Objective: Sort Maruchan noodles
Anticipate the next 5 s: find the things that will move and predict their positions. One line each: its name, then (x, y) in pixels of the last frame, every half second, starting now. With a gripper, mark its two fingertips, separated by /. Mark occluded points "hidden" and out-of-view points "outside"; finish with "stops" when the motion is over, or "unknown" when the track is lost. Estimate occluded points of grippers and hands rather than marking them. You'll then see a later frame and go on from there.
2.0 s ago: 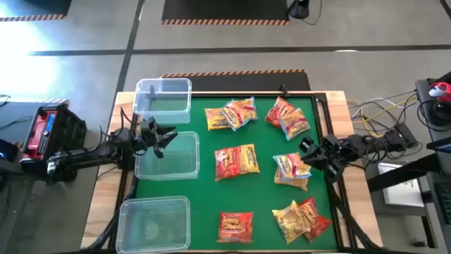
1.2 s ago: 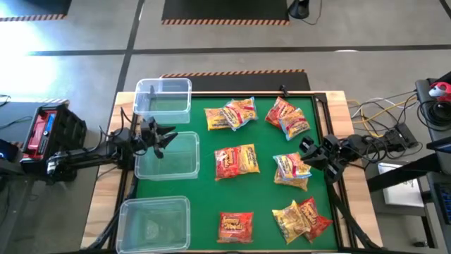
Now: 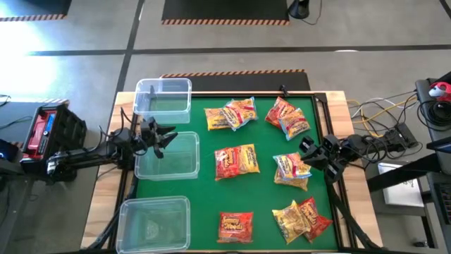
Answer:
robot's left gripper: (177, 128)/(178, 133) (177, 128)/(178, 133) (177, 128)/(178, 133) (177, 128)/(178, 133) (174, 122)/(176, 127) (167, 113)/(170, 116) (164, 110)/(166, 112) (163, 105)/(163, 108) (176, 102)/(179, 105) (187, 98)/(191, 101) (195, 99)/(200, 102)
robot's right gripper: (296, 165)/(294, 163) (292, 151)/(291, 149) (292, 133)/(291, 132) (292, 132)/(292, 131) (293, 128)/(293, 128) (295, 125)/(295, 124) (301, 118)/(301, 117) (295, 118)/(296, 117) (293, 121)/(294, 120) (292, 126)/(294, 125) (292, 117)/(294, 117)

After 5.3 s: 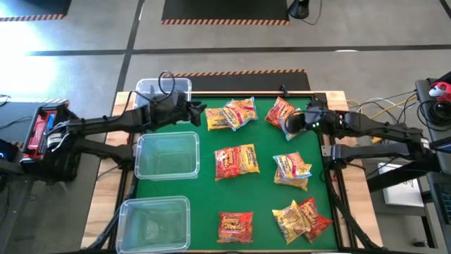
blue-edged noodle packet: (295, 123) (295, 123) (295, 123) (294, 125) (281, 128) (271, 131) (265, 133) (263, 132) (261, 131) stops
robot's left gripper: (202, 102)/(207, 105) (209, 104)/(213, 107) (217, 104)/(221, 107) (223, 107)/(227, 110) (223, 107)/(227, 110) (226, 112)/(229, 115) (235, 123)/(239, 126) (242, 132)/(246, 134) (246, 133)/(250, 135) stops
robot's right gripper: (292, 117)/(294, 117) (287, 123)/(292, 121) (297, 128)/(301, 124) (300, 132)/(303, 128) (279, 142)/(281, 139) (267, 136)/(269, 135) (276, 137)/(278, 136) (274, 139)/(276, 138) (268, 140)/(271, 138) (270, 135)/(272, 133) (267, 136)/(270, 134)

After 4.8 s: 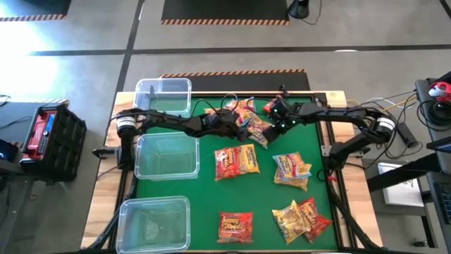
robot's right gripper: (268, 136)/(270, 134) (265, 136)/(267, 134) (264, 137)/(266, 135) (263, 139)/(265, 137) (263, 138)/(266, 136) (263, 139)/(266, 137) (267, 132)/(269, 130) (270, 130)/(275, 127) (269, 129)/(273, 127) (268, 126)/(274, 123) (269, 125)/(274, 123)

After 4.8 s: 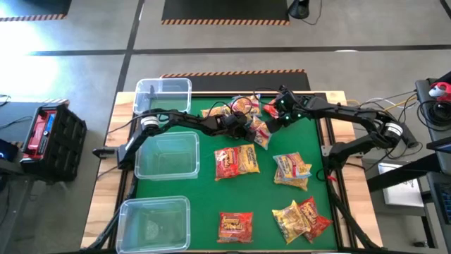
blue-edged noodle packet: (259, 133) (259, 133) (258, 133) (257, 134) (257, 137) (253, 134) (241, 133) (223, 129) (200, 132) (192, 134) (187, 135)
robot's left gripper: (246, 136)/(250, 138) (245, 137)/(250, 138) (245, 137)/(250, 138) (246, 136)/(250, 138) (250, 131)/(254, 133) (250, 122)/(254, 125) (244, 104)/(249, 107) (239, 94)/(243, 98) (238, 92)/(241, 96) (231, 89)/(234, 93) (233, 91)/(235, 95)
robot's right gripper: (269, 126)/(274, 124) (268, 127)/(273, 125) (264, 130)/(269, 129) (264, 133)/(267, 133) (263, 135)/(265, 135) (263, 132)/(264, 132) (254, 130)/(254, 129) (236, 127)/(236, 126) (211, 129)/(211, 128) (205, 134)/(205, 132) (202, 134)/(202, 132)

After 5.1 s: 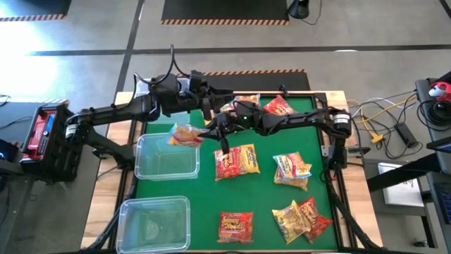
blue-edged noodle packet: (185, 135) (182, 139) (179, 143) (177, 147) (179, 152) stops
robot's left gripper: (233, 91)/(235, 95) (232, 93)/(233, 97) (229, 94)/(230, 99) (229, 94)/(230, 99) (229, 96)/(230, 101) (228, 100)/(229, 106) (226, 120)/(228, 125) (220, 137)/(223, 141) (218, 143)/(221, 149) (216, 144)/(219, 150) (215, 141)/(217, 147)
robot's right gripper: (199, 134)/(199, 132) (189, 145)/(189, 143) (188, 145)/(187, 143) (188, 144)/(187, 141) (199, 131)/(199, 127) (244, 126)/(245, 122) (253, 145)/(255, 142) (241, 156)/(244, 156) (235, 161)/(239, 160) (230, 161)/(234, 160) (232, 161)/(232, 161)

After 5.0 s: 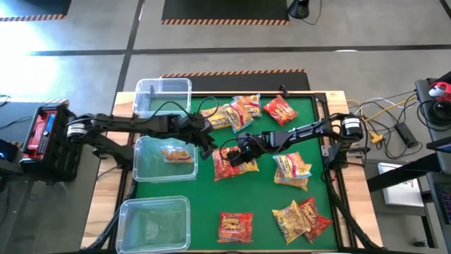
red noodle packet: (226, 163) (233, 167) (233, 170) (233, 173) (233, 176) (234, 180) (233, 184) (237, 179) (239, 167) (227, 141) (202, 104)
robot's left gripper: (215, 141)/(217, 147) (213, 143)/(214, 149) (219, 146)/(220, 155) (225, 154)/(225, 162) (226, 167)/(225, 175) (228, 171)/(228, 177) (226, 177)/(226, 178) (231, 174)/(231, 174) (234, 161)/(234, 161) (226, 138)/(226, 138) (209, 99)/(209, 99)
robot's right gripper: (232, 161)/(232, 161) (236, 161)/(236, 161) (236, 163)/(236, 163) (235, 166)/(235, 166) (232, 167)/(232, 167) (231, 167)/(231, 167) (234, 165)/(234, 165) (251, 158)/(251, 158) (270, 162)/(270, 162) stops

